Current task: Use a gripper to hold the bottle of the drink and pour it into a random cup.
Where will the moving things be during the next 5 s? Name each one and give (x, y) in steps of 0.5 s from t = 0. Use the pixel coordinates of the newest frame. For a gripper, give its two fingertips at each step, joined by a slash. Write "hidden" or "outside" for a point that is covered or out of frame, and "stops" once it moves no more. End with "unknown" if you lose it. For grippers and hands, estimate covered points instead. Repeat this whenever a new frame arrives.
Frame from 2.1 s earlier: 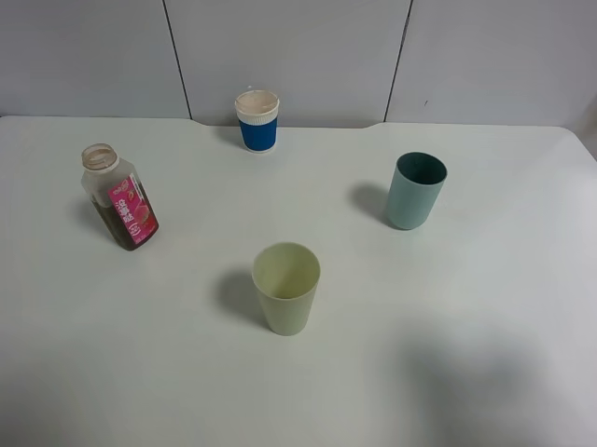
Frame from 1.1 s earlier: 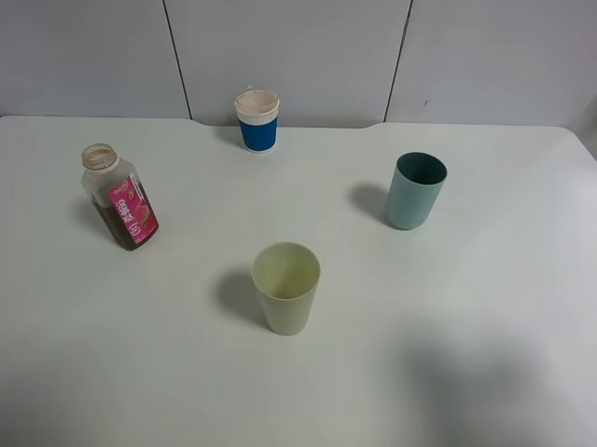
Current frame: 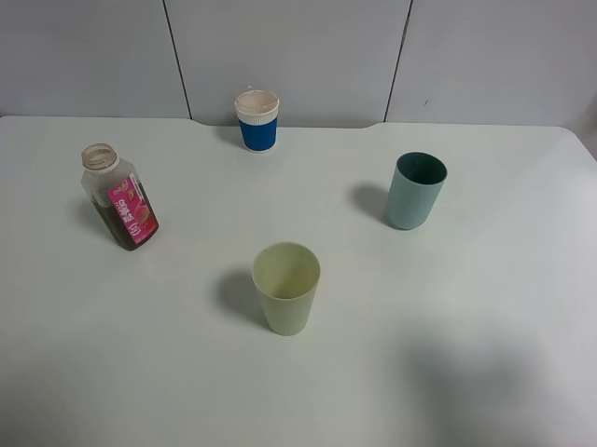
black robot gripper: outside outside outside outside (30, 190)/(0, 149) (64, 201)/(3, 167) (93, 230)/(12, 222) (108, 225)/(33, 213) (120, 236)/(51, 215) (134, 236)/(71, 210) (144, 223)/(83, 195)

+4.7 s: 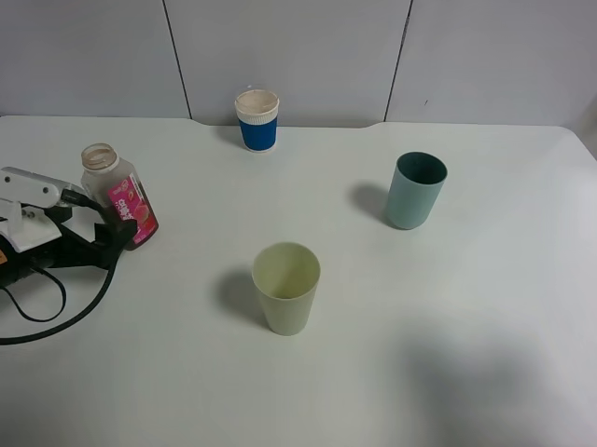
clear drink bottle with pink label: (120, 197) (120, 197) (120, 197) (126, 192) (133, 184) (130, 179) (115, 164) (99, 151) (132, 164) (143, 170) (146, 174)
black robot gripper: (136, 225)/(75, 200) (149, 221)/(88, 192) (162, 218)/(102, 184) (167, 210)/(113, 182) (167, 201)/(121, 183) (163, 197)/(118, 179) (152, 182)/(100, 165) (141, 171)/(82, 155) (171, 188)/(114, 166) (178, 196)/(123, 170) (176, 201)/(126, 172)

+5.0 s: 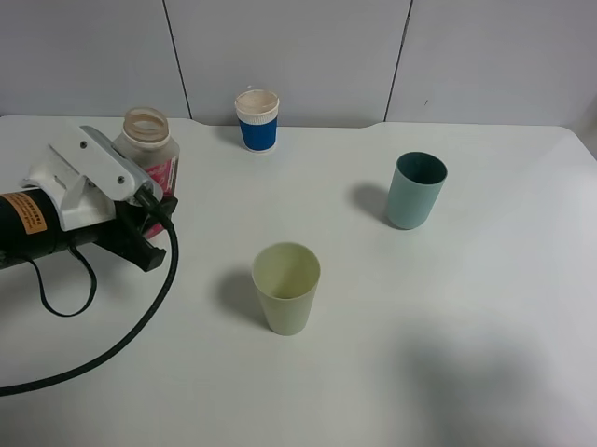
clear drink bottle with pink label: (146, 174) (181, 192) (197, 194) (203, 205) (208, 216) (207, 221) (206, 223) (203, 233) (205, 235) (208, 236) (217, 230)
black robot gripper: (176, 201)/(126, 172) (204, 222)/(159, 182) (217, 224)/(177, 181) (220, 237)/(187, 187) (222, 249)/(196, 193) (219, 252)/(198, 195) (214, 255)/(202, 195) (207, 264)/(204, 203) (207, 266)/(208, 205) (207, 267)/(212, 205) (213, 261)/(224, 199)

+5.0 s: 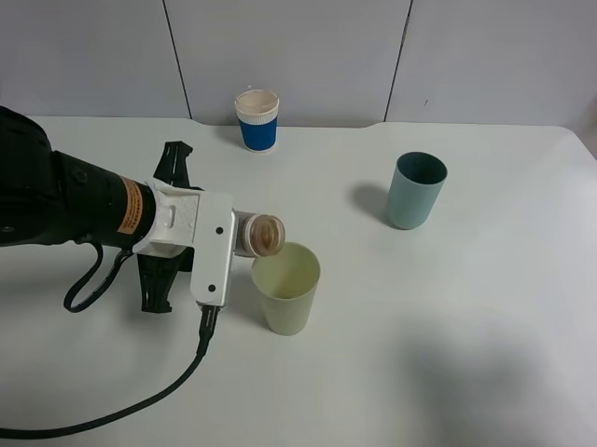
clear drink bottle with pink label: (218, 229) (208, 234) (202, 225) (201, 214) (202, 209) (204, 205) (205, 200) (205, 198) (205, 196) (208, 197) (212, 194)
black robot gripper: (214, 260)/(225, 198) (202, 263)/(217, 203) (194, 254)/(213, 195) (190, 243)/(213, 184) (189, 237)/(215, 178) (190, 233)/(219, 175) (189, 226)/(220, 170) (188, 225)/(221, 168) (188, 222)/(221, 167) (190, 223)/(224, 166) (193, 221)/(230, 164)

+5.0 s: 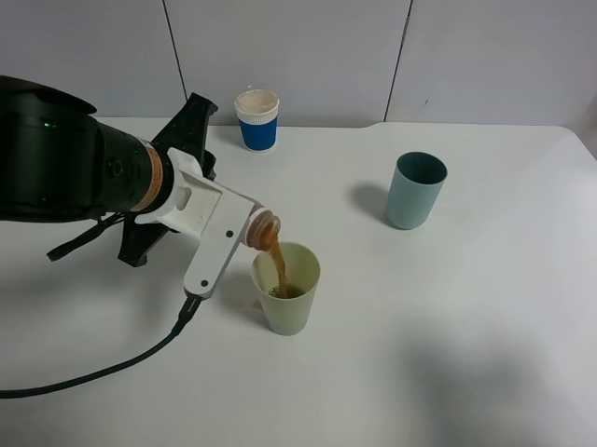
clear drink bottle with pink label: (213, 194) (214, 188) (215, 185) (221, 186) (225, 188) (223, 185) (221, 181) (226, 181) (228, 176) (227, 166) (228, 159)
black robot gripper: (193, 220)/(230, 163) (193, 214)/(233, 159) (193, 210)/(234, 156) (198, 211)/(240, 157) (201, 212)/(243, 158) (198, 208)/(243, 156) (196, 204)/(241, 152) (199, 203)/(245, 152) (200, 197)/(246, 148) (198, 185)/(244, 139) (198, 177)/(245, 132)

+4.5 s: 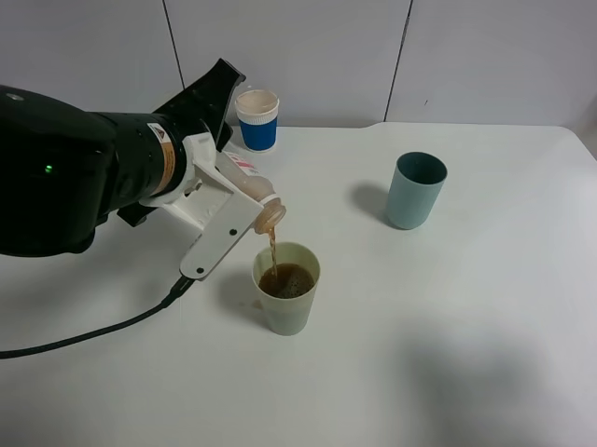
clear drink bottle with pink label: (227, 166) (228, 158) (229, 151) (227, 154) (225, 177) (229, 164) (215, 104) (185, 74) (134, 72) (112, 82) (128, 123)
black robot gripper: (198, 184)/(243, 139) (198, 177)/(245, 131) (198, 170)/(246, 124) (201, 176)/(244, 126) (209, 207)/(239, 145) (228, 199)/(229, 131) (223, 144)/(196, 86) (205, 114)/(156, 68) (168, 105)/(107, 72) (152, 110)/(87, 85) (163, 147)/(107, 126)

